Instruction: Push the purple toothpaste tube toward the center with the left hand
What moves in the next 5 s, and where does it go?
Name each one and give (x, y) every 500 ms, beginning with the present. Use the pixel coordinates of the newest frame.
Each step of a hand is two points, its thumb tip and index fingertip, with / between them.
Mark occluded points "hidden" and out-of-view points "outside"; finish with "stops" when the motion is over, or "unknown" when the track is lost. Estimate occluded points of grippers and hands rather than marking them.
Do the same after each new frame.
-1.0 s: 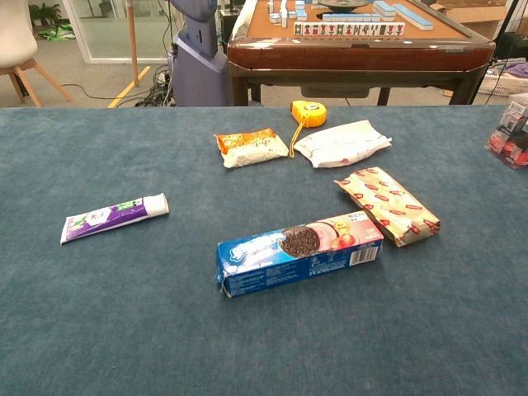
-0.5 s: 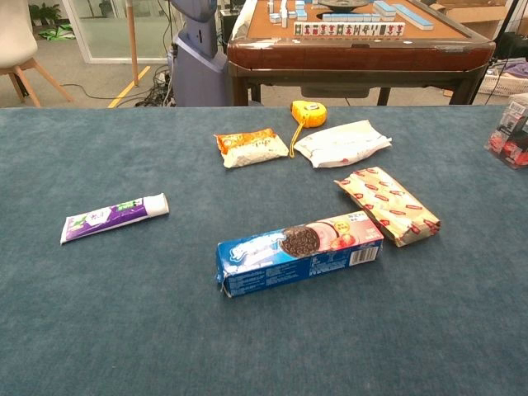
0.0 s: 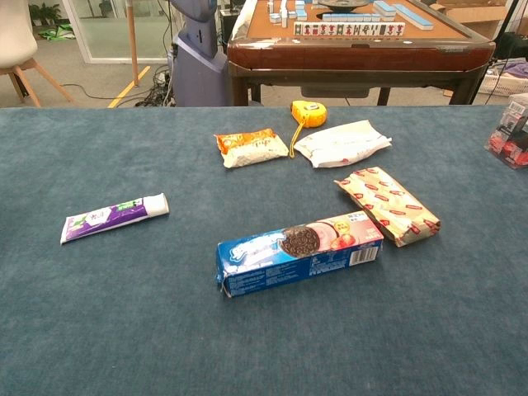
purple toothpaste tube: (115, 217) (115, 217) (115, 217) (115, 217) (115, 217) (115, 217) (119, 216) (131, 214) (145, 210) (158, 206) (169, 202)
left robot hand: outside (0, 196)/(29, 103) (26, 218)/(76, 139) (44, 232)/(94, 158) (50, 234)/(99, 163) (54, 235)/(103, 164) (66, 233)/(114, 165) (80, 232)/(129, 164) (98, 228)/(144, 160) (112, 226)/(157, 158) (126, 224)/(170, 156)

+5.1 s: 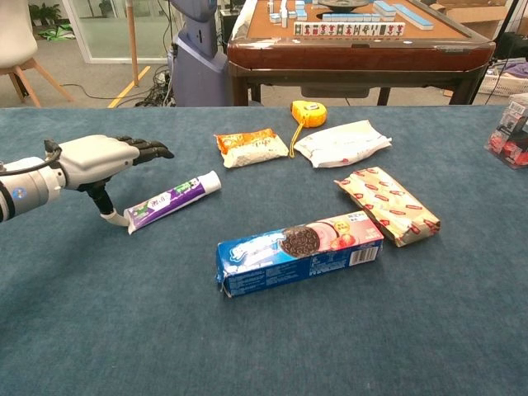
purple toothpaste tube: (172, 201) (182, 198) (195, 195) (210, 192) (221, 189) (228, 186) (233, 185) stops
left robot hand: (129, 224)/(172, 156) (138, 215)/(178, 148) (152, 211)/(191, 146) (168, 209)/(208, 144) (182, 206)/(222, 142) (190, 203)/(229, 138) (195, 197)/(232, 133) (195, 188)/(230, 121) (146, 176)/(186, 99) (35, 176)/(78, 79) outside

